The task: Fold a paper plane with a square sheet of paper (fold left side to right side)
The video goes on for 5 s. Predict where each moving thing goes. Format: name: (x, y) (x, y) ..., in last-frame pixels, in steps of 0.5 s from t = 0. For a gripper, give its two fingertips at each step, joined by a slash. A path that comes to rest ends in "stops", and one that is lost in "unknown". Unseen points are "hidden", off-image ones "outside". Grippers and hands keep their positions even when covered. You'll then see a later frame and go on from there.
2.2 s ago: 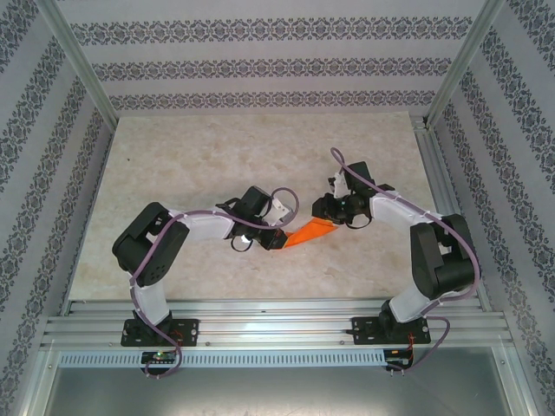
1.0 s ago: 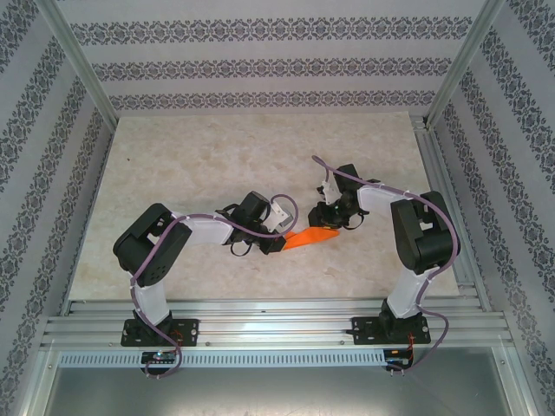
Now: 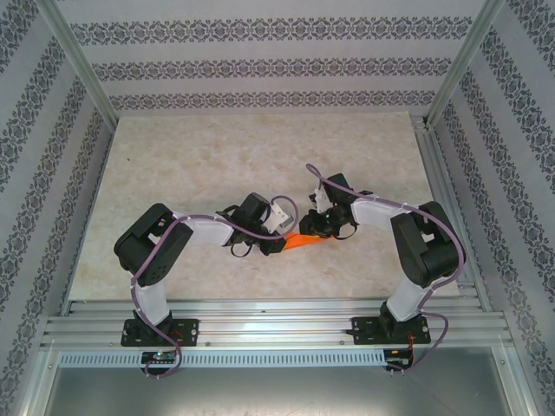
orange paper plane: (312, 235) (310, 237) (308, 237) (311, 236) (315, 236) (316, 237) (316, 237) (315, 236) (313, 234) (298, 222) (281, 214)
robot's left gripper: (285, 246)/(285, 246) (284, 248)/(285, 249) (285, 243)/(286, 244) (282, 232)/(288, 237) (300, 245)/(306, 255) (305, 249)/(309, 258) (297, 240)/(303, 249) (287, 234)/(297, 245) (299, 240)/(300, 241) (279, 226)/(280, 226) (270, 226)/(270, 226)
robot's right gripper: (300, 233)/(305, 234) (301, 236)/(306, 237) (301, 236)/(306, 237) (318, 211)/(329, 214) (334, 224)/(346, 230) (337, 223)/(349, 228) (338, 224)/(349, 230) (338, 223)/(350, 229) (338, 223)/(349, 229) (328, 216)/(339, 222) (298, 216)/(306, 223)

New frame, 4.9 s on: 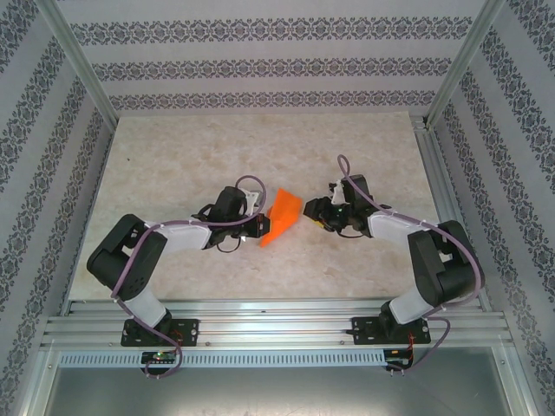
orange paper plane: (282, 214) (277, 215) (277, 215) (277, 215) (277, 214) (277, 213) (276, 214) (275, 215) (275, 216) (274, 216) (271, 215)
robot's left gripper: (270, 226)/(270, 226) (268, 229)/(269, 229) (268, 229)/(268, 229) (268, 229)/(269, 229) (269, 228)/(269, 228) (270, 228)/(270, 228) (262, 227)/(270, 225) (263, 227)/(270, 225) (272, 235)/(278, 235) (270, 235)/(270, 235) (269, 233)/(269, 233)
robot's right gripper: (303, 213)/(310, 219) (291, 218)/(298, 224) (284, 211)/(286, 214) (277, 211)/(280, 214) (271, 209)/(275, 212) (270, 212)/(274, 215) (270, 212)/(275, 215) (270, 212)/(275, 215) (270, 212)/(275, 215) (276, 204)/(281, 207) (280, 200)/(284, 203)

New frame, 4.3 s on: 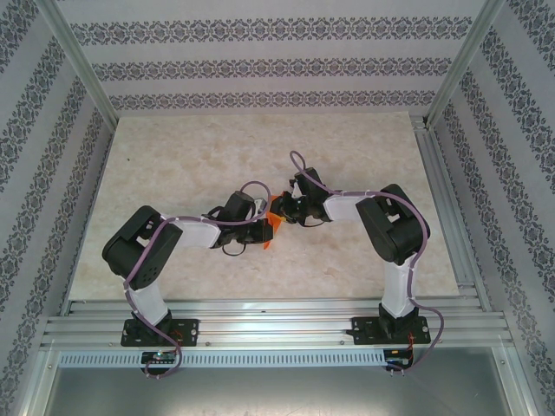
orange paper plane: (276, 217) (272, 215) (268, 214) (266, 213) (265, 214) (265, 215) (258, 220) stops
robot's left gripper: (272, 235)/(273, 235) (269, 233)/(269, 233) (268, 232)/(268, 232) (268, 232)/(268, 232) (267, 232)/(267, 231) (262, 233)/(262, 233) (244, 243)/(249, 240) (255, 224)/(256, 223) (258, 235)/(258, 235) stops
robot's right gripper: (270, 212)/(275, 215) (282, 193)/(286, 196) (272, 212)/(276, 215) (267, 214)/(271, 215) (262, 210)/(265, 212) (262, 211)/(266, 213) (261, 211)/(265, 213) (261, 211)/(265, 213) (261, 212)/(265, 214) (262, 207)/(266, 208) (252, 222)/(255, 224)

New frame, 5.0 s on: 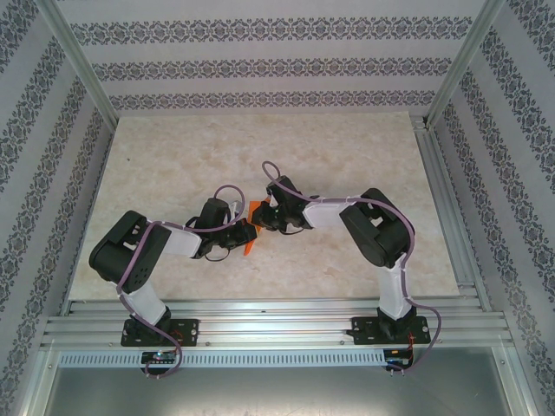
robot's left gripper: (257, 235)/(258, 235) (257, 236)/(257, 235) (256, 235)/(256, 235) (255, 236)/(256, 236) (251, 243)/(252, 242) (246, 255)/(247, 255) (230, 244)/(239, 240) (234, 239)/(243, 235) (243, 235)/(247, 233) (249, 230)/(250, 230) (258, 223)/(259, 223)
robot's right gripper: (252, 222)/(255, 224) (259, 208)/(262, 210) (272, 194)/(277, 195) (249, 206)/(254, 207) (251, 212)/(255, 214) (251, 212)/(255, 214) (257, 202)/(265, 203) (283, 207)/(292, 208) (290, 210)/(298, 212) (290, 211)/(299, 213) (294, 201)/(303, 205)

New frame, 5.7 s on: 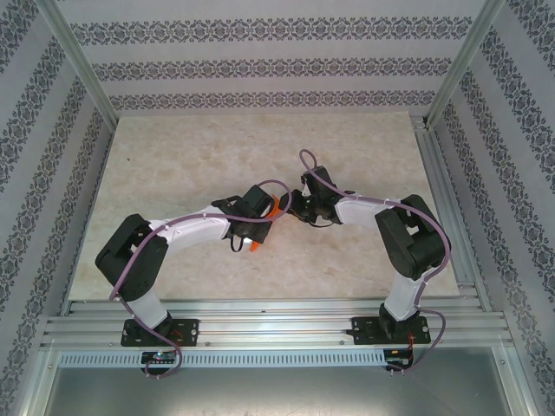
orange paper plane: (264, 219) (267, 221) (274, 226) stops
robot's left gripper: (259, 230)/(259, 230) (261, 232)/(261, 232) (259, 230)/(268, 234) (262, 209)/(273, 211) (270, 220)/(273, 220) (262, 221)/(270, 221) (262, 221)/(272, 223) (262, 221)/(272, 223) (258, 215)/(271, 215) (271, 214)/(279, 213) (270, 228)/(281, 229)
robot's right gripper: (279, 207)/(288, 212) (276, 207)/(283, 211) (285, 221)/(287, 222) (287, 221)/(288, 222) (287, 222)/(288, 222) (285, 221)/(289, 222) (292, 203)/(295, 204) (284, 219)/(285, 219) (285, 224)/(286, 224) stops

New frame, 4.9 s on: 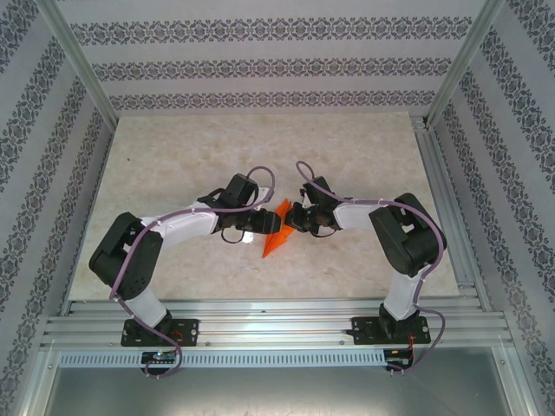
orange paper plane: (278, 227) (278, 227) (279, 227) (282, 226) (286, 220) (277, 198) stops
robot's left gripper: (269, 226)/(280, 227) (269, 235)/(283, 239) (273, 237)/(287, 244) (276, 234)/(282, 238) (278, 232)/(279, 232) (270, 206)/(271, 206) (268, 211)/(272, 213) (274, 213)/(274, 213) (269, 205)/(283, 210) (238, 175)/(264, 182) (156, 197)/(188, 193)
robot's right gripper: (285, 224)/(287, 224) (285, 223)/(287, 224) (286, 224)/(287, 224) (286, 223)/(288, 224) (304, 203)/(310, 207) (340, 205)/(347, 209) (340, 211)/(349, 215) (340, 212)/(348, 216) (339, 211)/(348, 216) (358, 191)/(373, 198) (379, 199)/(410, 207)

